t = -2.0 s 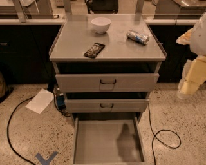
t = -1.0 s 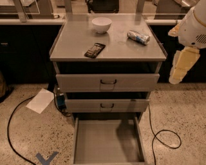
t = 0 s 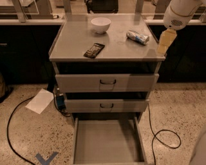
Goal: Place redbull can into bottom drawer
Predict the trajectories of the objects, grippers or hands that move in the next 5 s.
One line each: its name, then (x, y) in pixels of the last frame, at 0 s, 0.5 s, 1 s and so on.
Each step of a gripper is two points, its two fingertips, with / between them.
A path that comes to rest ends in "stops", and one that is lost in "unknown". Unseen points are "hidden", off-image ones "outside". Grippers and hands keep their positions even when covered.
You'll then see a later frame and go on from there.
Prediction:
silver and blue Red Bull can: (138, 37) (138, 37) (138, 37) (138, 37) (138, 37) (138, 37) (138, 37) (138, 37) (137, 37) (141, 40) (142, 41)
gripper with yellow fingers: (159, 55)/(164, 22) (157, 54)/(162, 22) (149, 52)/(155, 22) (142, 49)/(149, 22) (138, 48)/(145, 23) (134, 51)/(142, 26) (128, 55)/(137, 31) (128, 57)/(137, 32) (127, 58)/(136, 33) (126, 58)/(132, 35) (125, 58)/(131, 36)

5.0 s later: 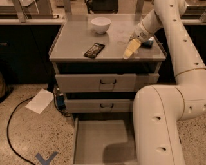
silver and blue Red Bull can: (142, 41) (142, 41) (142, 42) (142, 42) (143, 42) (143, 42) (142, 43) (141, 45) (139, 46) stops
gripper with yellow fingers: (125, 58)/(131, 36) (126, 56)/(133, 34) (127, 56)/(135, 34) (129, 58)/(137, 35) (131, 59)/(140, 36) (131, 58)/(139, 38) (131, 58)/(138, 39) (131, 55)/(137, 40) (132, 52)/(136, 42) (132, 50)/(135, 43) (133, 48)/(136, 42)

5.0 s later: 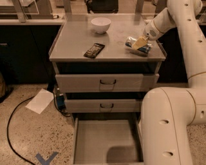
silver and blue Red Bull can: (139, 45) (138, 45) (143, 44) (151, 41) (149, 53) (144, 64) (140, 70) (137, 82) (135, 94) (132, 107) (130, 123)
gripper with yellow fingers: (133, 48)/(136, 42) (133, 48)/(136, 42) (137, 47)/(140, 40) (144, 45)/(146, 38) (141, 56)/(144, 49) (137, 67)/(139, 60) (133, 74)/(135, 67) (130, 86)/(133, 79) (128, 98)/(130, 90) (125, 111)/(128, 103) (123, 126)/(125, 119)

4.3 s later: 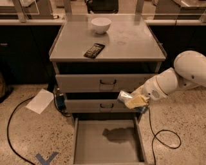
silver and blue Red Bull can: (133, 102) (131, 117) (128, 133) (124, 143) (117, 141) (110, 140) (108, 141) (105, 144) (100, 146) (101, 146) (103, 141)
gripper with yellow fingers: (126, 106)/(128, 98) (124, 121)/(126, 114) (122, 136)/(124, 129) (118, 146)/(120, 138) (111, 144)/(114, 136) (106, 143)/(108, 135) (103, 144)/(105, 136) (100, 147)/(102, 140) (97, 149)/(99, 142) (97, 148)/(99, 142) (99, 144)/(102, 137)

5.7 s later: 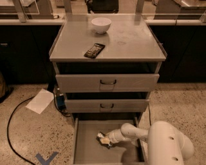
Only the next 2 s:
gripper with yellow fingers: (101, 142)/(103, 136) (100, 144)/(102, 138) (99, 145)/(101, 139) (98, 146)/(102, 139) (97, 147)/(102, 138)

